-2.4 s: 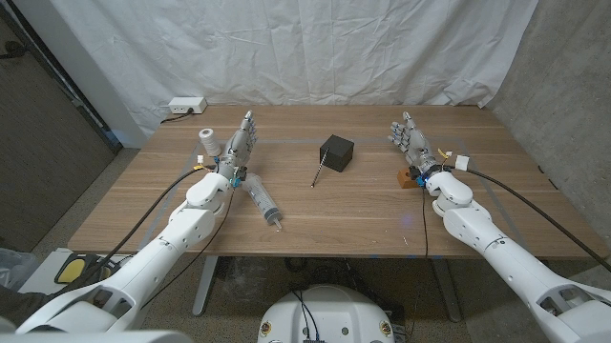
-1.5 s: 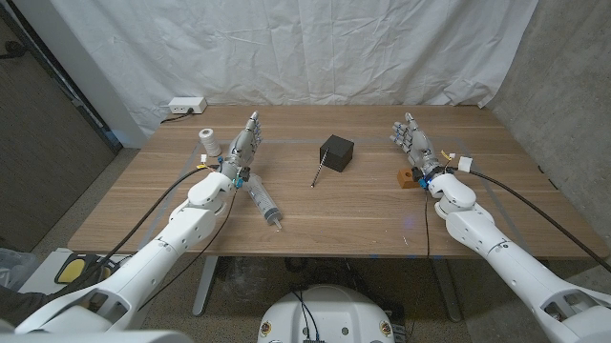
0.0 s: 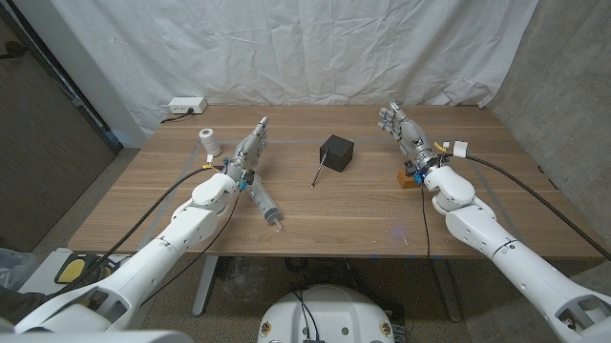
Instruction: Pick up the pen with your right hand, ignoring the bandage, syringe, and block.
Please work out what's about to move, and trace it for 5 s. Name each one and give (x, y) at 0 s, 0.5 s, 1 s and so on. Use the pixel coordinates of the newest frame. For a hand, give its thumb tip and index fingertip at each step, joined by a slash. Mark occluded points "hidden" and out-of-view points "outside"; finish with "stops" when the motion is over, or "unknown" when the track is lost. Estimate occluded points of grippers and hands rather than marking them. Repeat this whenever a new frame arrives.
right robot hand: (392, 103)/(382, 110) (389, 101)/(378, 107) (385, 99)/(374, 104) (380, 97)/(370, 101) (374, 96)/(366, 99) (365, 98)/(360, 98) (357, 100)/(355, 97) (350, 104)/(354, 97) (349, 107)/(351, 98) (343, 111)/(344, 100) (341, 115)/(341, 102)

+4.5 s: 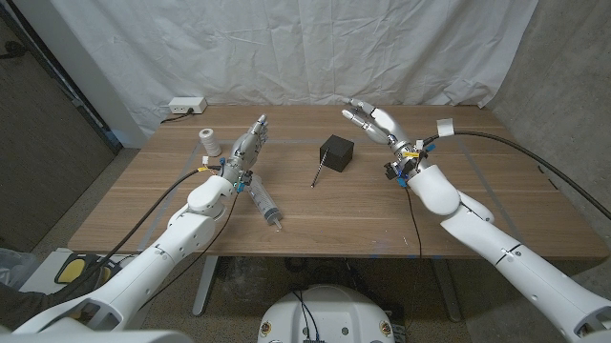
left robot hand: (264, 115)/(266, 123) (264, 115)/(266, 123) (263, 114)/(265, 123) (261, 115)/(263, 122) (258, 115)/(261, 122) (256, 115)/(259, 121) (255, 114)/(259, 120) (254, 112)/(258, 119) (251, 111)/(254, 118) (246, 111)/(250, 117) (240, 111)/(243, 117)
right robot hand: (343, 111)/(344, 100) (341, 115)/(341, 102) (338, 118)/(339, 104) (336, 121)/(336, 105) (334, 125)/(334, 107) (331, 129)/(332, 110) (328, 134)/(329, 114) (326, 139)/(327, 119) (323, 142)/(325, 123) stops

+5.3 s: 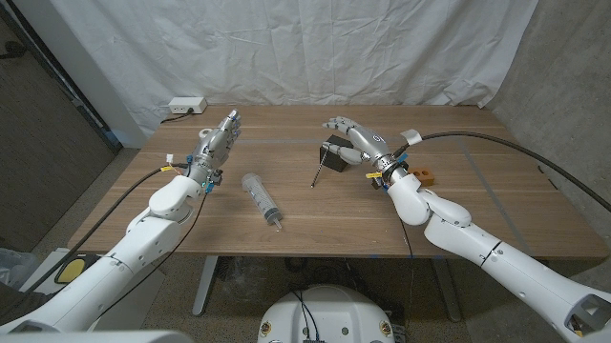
right robot hand: (323, 144)/(323, 125) (321, 148)/(320, 127) (321, 150)/(316, 129) (322, 150)/(312, 129) (322, 152)/(310, 132) (322, 154)/(308, 136) (323, 158)/(308, 142) (322, 160)/(307, 144) (323, 162)/(309, 146) (326, 165)/(312, 150) (327, 166)/(313, 151)

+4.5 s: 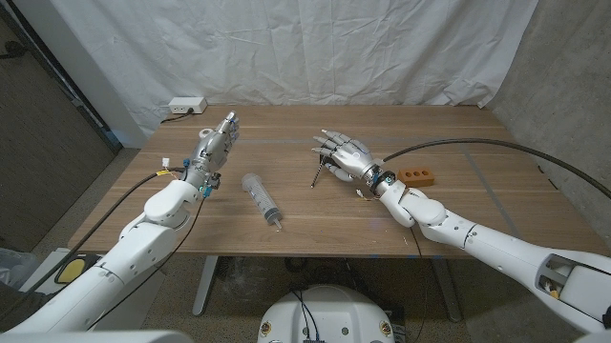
right robot hand: (326, 165)/(312, 150) (327, 166)/(313, 151) (328, 168)/(314, 152) (328, 168)/(315, 153) (326, 167)/(315, 154) (324, 166)/(315, 155) (323, 166)/(316, 157) (322, 166)/(318, 158) stops

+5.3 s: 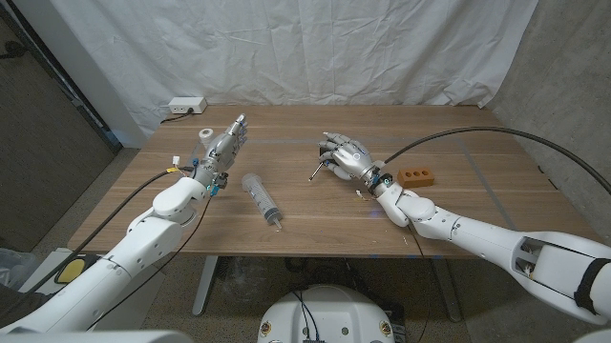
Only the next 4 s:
slim metallic pen: (322, 164) (321, 161) (322, 156) (322, 151) (321, 145) (322, 138) (322, 131) (324, 122) (325, 113)
right robot hand: (325, 163)/(320, 159) (324, 159)/(320, 155) (325, 154)/(320, 151) (325, 148)/(321, 144) (325, 142)/(320, 138) (326, 135)/(320, 131) (326, 128)/(320, 124) (329, 118)/(323, 114) (329, 110)/(325, 105)

